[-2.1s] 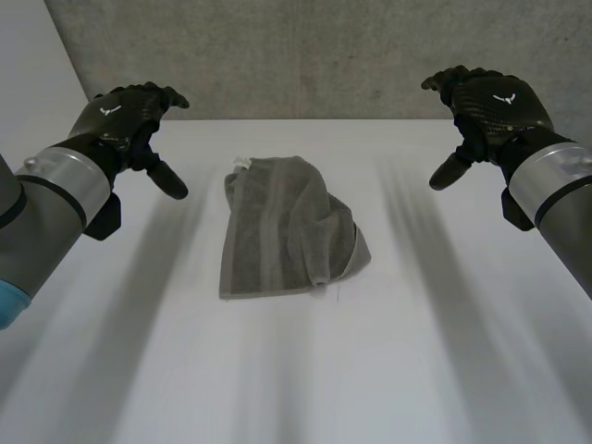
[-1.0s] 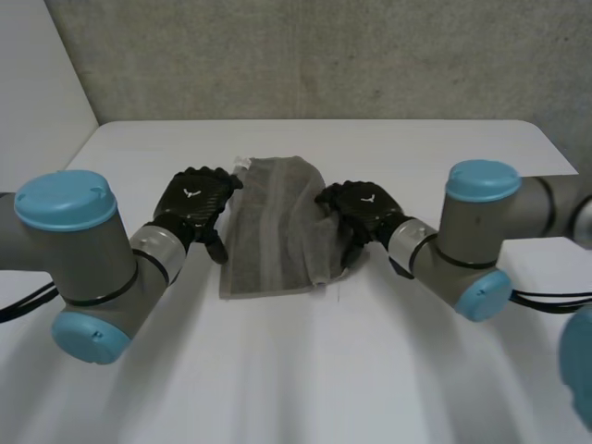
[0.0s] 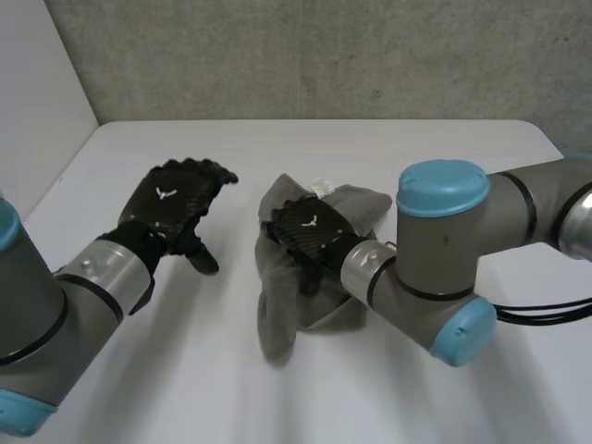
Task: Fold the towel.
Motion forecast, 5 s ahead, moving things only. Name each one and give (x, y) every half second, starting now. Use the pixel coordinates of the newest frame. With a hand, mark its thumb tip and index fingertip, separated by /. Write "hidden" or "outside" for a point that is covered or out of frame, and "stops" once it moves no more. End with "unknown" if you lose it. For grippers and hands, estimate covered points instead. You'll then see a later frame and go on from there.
gray towel: (314, 264) (314, 265) (315, 265) (305, 254) (287, 236) (292, 250) (296, 252) (298, 250) (292, 249) (279, 247) (276, 248)
left robot hand: (214, 270)/(235, 179) (238, 327)/(266, 242) (273, 352)/(301, 280) (260, 308)/(282, 256) (218, 237)/(230, 208) (213, 242)/(222, 203) (215, 272)/(230, 221) (218, 272)/(240, 239) (211, 235)/(222, 209) (175, 211)/(181, 191) (164, 216)/(170, 196)
right robot hand: (307, 290)/(269, 232) (384, 292)/(339, 214) (399, 305)/(369, 264) (386, 272)/(369, 255) (384, 223)/(370, 210) (361, 242)/(345, 224) (369, 242)/(355, 222) (386, 237)/(370, 218) (376, 273)/(352, 237) (372, 296)/(349, 246) (386, 251)/(371, 224)

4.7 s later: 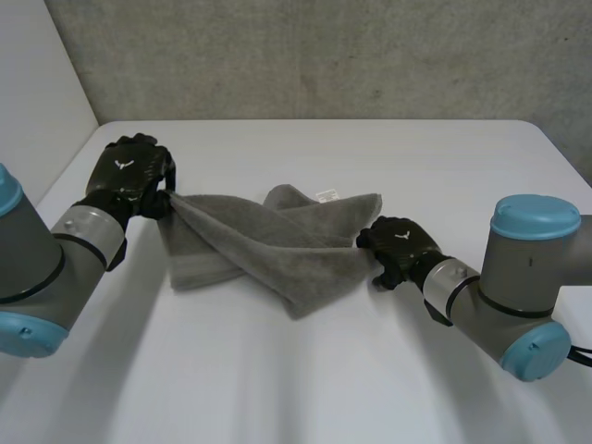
gray towel: (276, 247) (276, 248) (294, 254) (290, 206) (283, 188) (279, 206) (282, 206) (282, 206) (282, 206) (283, 210) (287, 231)
left robot hand: (165, 210)/(170, 191) (163, 219)/(170, 200) (182, 217)/(191, 198) (171, 208)/(182, 188) (168, 228)/(181, 203) (182, 262)/(199, 230) (200, 263)/(218, 228) (205, 272)/(222, 243) (206, 260)/(220, 240) (203, 264)/(216, 241) (190, 270)/(202, 245)
right robot hand: (376, 283)/(360, 243) (393, 230)/(378, 211) (412, 196)/(393, 174) (417, 211)/(397, 179) (424, 230)/(403, 194) (437, 236)/(421, 207) (449, 225)/(436, 203) (444, 230)/(431, 208) (442, 231)/(430, 212) (444, 232)/(431, 214) (446, 236)/(431, 218)

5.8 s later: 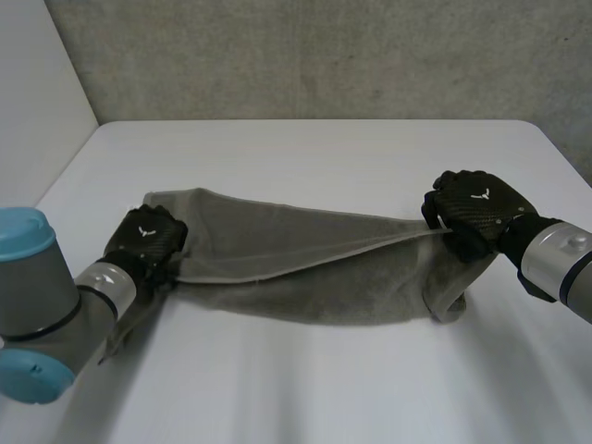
gray towel: (293, 264) (298, 261) (306, 258) (314, 250) (313, 171) (307, 63) (297, 204) (297, 202) (303, 202) (310, 219) (307, 240)
left robot hand: (168, 280)/(179, 252) (154, 292)/(161, 264) (147, 300)/(155, 272) (141, 267)/(155, 239) (127, 214)/(142, 188) outside (166, 227)/(181, 197) (159, 232)/(176, 201) (125, 220)/(143, 190) (100, 196)/(115, 173) (136, 201)/(149, 180)
right robot hand: (450, 243)/(432, 226) (465, 239)/(449, 223) (480, 233)/(466, 217) (488, 220)/(473, 204) (487, 209)/(472, 197) outside (439, 228)/(424, 203) (452, 209)/(440, 192) (482, 202)/(469, 185) (509, 196)/(492, 178) (475, 205)/(456, 184)

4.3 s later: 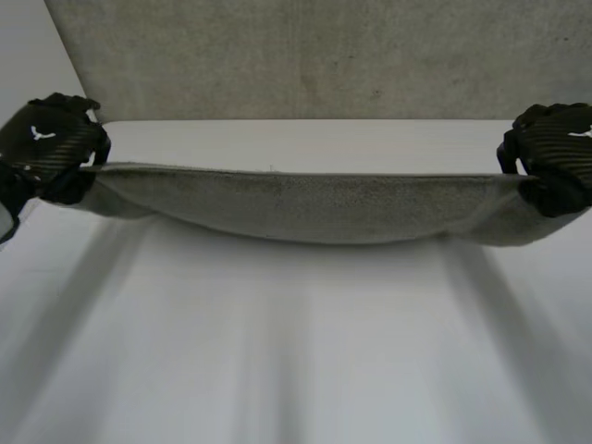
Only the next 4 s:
gray towel: (312, 203) (308, 243) (305, 236) (305, 243) (304, 247) (329, 249) (359, 254) (344, 258) (328, 262)
left robot hand: (81, 192)/(97, 166) (127, 202)/(141, 182) (149, 201)/(163, 178) (139, 212)/(159, 163) (146, 233)/(168, 168) (164, 257)/(182, 191) (177, 255)/(197, 188) (219, 244)/(244, 177) (260, 232)/(291, 166)
right robot hand: (524, 191)/(510, 173) (485, 203)/(466, 185) (460, 208)/(441, 181) (471, 238)/(444, 181) (476, 270)/(447, 210) (510, 270)/(491, 235) (541, 244)/(522, 207) (478, 259)/(447, 203) (414, 274)/(372, 199)

